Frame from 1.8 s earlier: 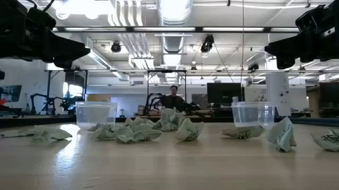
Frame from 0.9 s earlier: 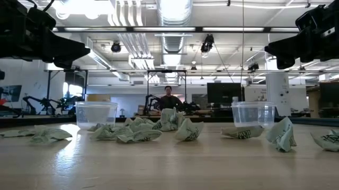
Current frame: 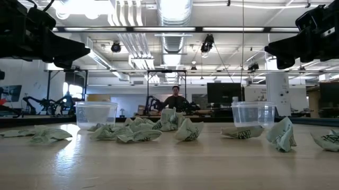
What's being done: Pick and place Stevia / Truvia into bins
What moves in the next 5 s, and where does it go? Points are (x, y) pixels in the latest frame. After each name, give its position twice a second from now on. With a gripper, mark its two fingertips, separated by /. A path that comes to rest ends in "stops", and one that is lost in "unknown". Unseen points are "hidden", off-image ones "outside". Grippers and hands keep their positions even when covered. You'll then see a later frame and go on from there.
robot's left gripper: (88, 57)/(84, 54) (88, 57)/(84, 54) (88, 57)/(84, 54) (90, 42)/(85, 35) (87, 22)/(83, 13) (82, 6)/outside outside (128, 6)/outside (136, 44)/(129, 40) (79, 76)/(71, 71) (40, 99)/(33, 98)
robot's right gripper: (268, 48)/(265, 50) (268, 48)/(265, 50) (268, 45)/(265, 48) (272, 12)/(269, 16) outside outside outside outside stops

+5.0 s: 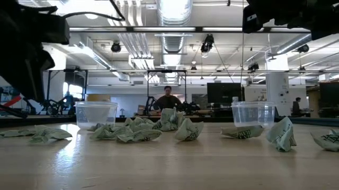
green sweetener packet: (23, 132) (23, 132) (26, 132) (23, 131) (27, 123) (68, 87) (90, 81) (93, 95) (94, 109) (94, 123) (94, 123)
robot's left gripper: (40, 99)/(33, 98) (36, 115)/(30, 116) (35, 133)/(27, 136) (24, 137)/(20, 138) (31, 123)/(31, 123) (88, 72)/(88, 72) (93, 82)/(93, 82) (98, 90)/(99, 92) (110, 67)/(111, 69) (109, 64)/(109, 66) (108, 64)/(108, 66)
robot's right gripper: outside outside outside outside outside outside outside outside (229, 27)/(225, 30) (193, 73)/(191, 74) (184, 97)/(182, 96)

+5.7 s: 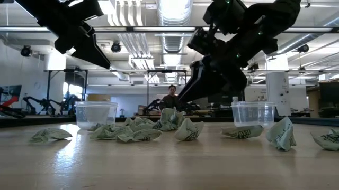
green sweetener packet: (168, 120) (167, 120) (166, 121) (165, 121) (164, 122) (162, 123) stops
green sweetener packet: (180, 120) hidden hidden hidden hidden hidden (174, 120) (174, 122) (172, 123) stops
robot's right gripper: (180, 103)/(178, 100) (175, 118)/(173, 114) (174, 119)/(173, 115) (176, 121)/(174, 117) (174, 122)/(173, 118) (168, 132)/(168, 129) (173, 122)/(173, 122) (172, 110)/(172, 110) (176, 119)/(175, 115) (172, 129)/(170, 122) (171, 124)/(171, 122)

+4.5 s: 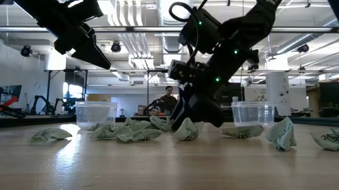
green sweetener packet: hidden (191, 124) (191, 124) (191, 124) (191, 124) (189, 124) (188, 124) (186, 120) (192, 96) (226, 80) (250, 85)
robot's right gripper: (172, 129)/(170, 122) (171, 124)/(171, 122) (170, 122)/(170, 122) (169, 102)/(169, 102) (185, 114)/(185, 112) (190, 123)/(189, 118) (193, 128)/(192, 124) (191, 125)/(191, 125) (190, 97)/(190, 97) (232, 78)/(232, 78) (257, 88)/(257, 88)

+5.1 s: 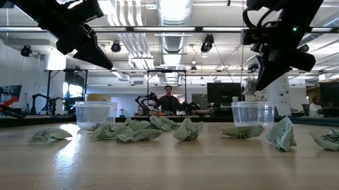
green sweetener packet: (51, 135) (51, 135) (51, 135) (52, 135) (54, 135) (66, 133) (87, 118) (97, 83) (94, 85) (93, 103) (91, 122)
green sweetener packet: (251, 87) (256, 123) stops
robot's left gripper: (111, 65)/(111, 66) (110, 67)/(110, 68) (96, 69)/(89, 66) (68, 99)/(55, 94) (54, 132)/(39, 131) (69, 135)/(59, 137) (81, 120)/(81, 121) (104, 67)/(104, 67) (95, 82)/(95, 82) (95, 86)/(95, 89) (100, 80)/(100, 84)
robot's right gripper: (258, 90)/(258, 90) (259, 91)/(258, 89) (248, 68)/(247, 67) (244, 64)/(242, 63) (243, 64)/(241, 63) (243, 63)/(241, 63) (243, 63)/(241, 63) (243, 63)/(241, 63) (243, 63)/(241, 62) (240, 61)/(239, 61) (239, 57)/(234, 59)

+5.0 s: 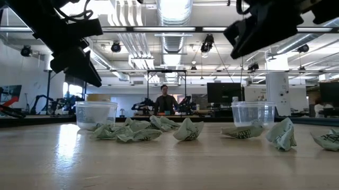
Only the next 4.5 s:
green sweetener packet: (243, 132) (243, 132) (241, 130) (239, 129) (232, 120) (220, 89) (243, 89) (249, 122) stops
robot's left gripper: (100, 80)/(100, 84) (102, 79)/(102, 82) (102, 79)/(102, 83) (101, 80)/(102, 83) (101, 80)/(102, 83) (100, 81)/(101, 85) (102, 80)/(102, 84) (102, 80)/(103, 84) (113, 76)/(105, 74) (110, 121)/(101, 123)
robot's right gripper: (239, 57)/(234, 59) (237, 106)/(230, 107) (244, 123)/(233, 122) (248, 135)/(240, 133) (235, 128)/(234, 128) (219, 85)/(219, 85) (247, 87)/(247, 87) (250, 94)/(250, 91) (248, 83)/(246, 80) (248, 82)/(246, 80)

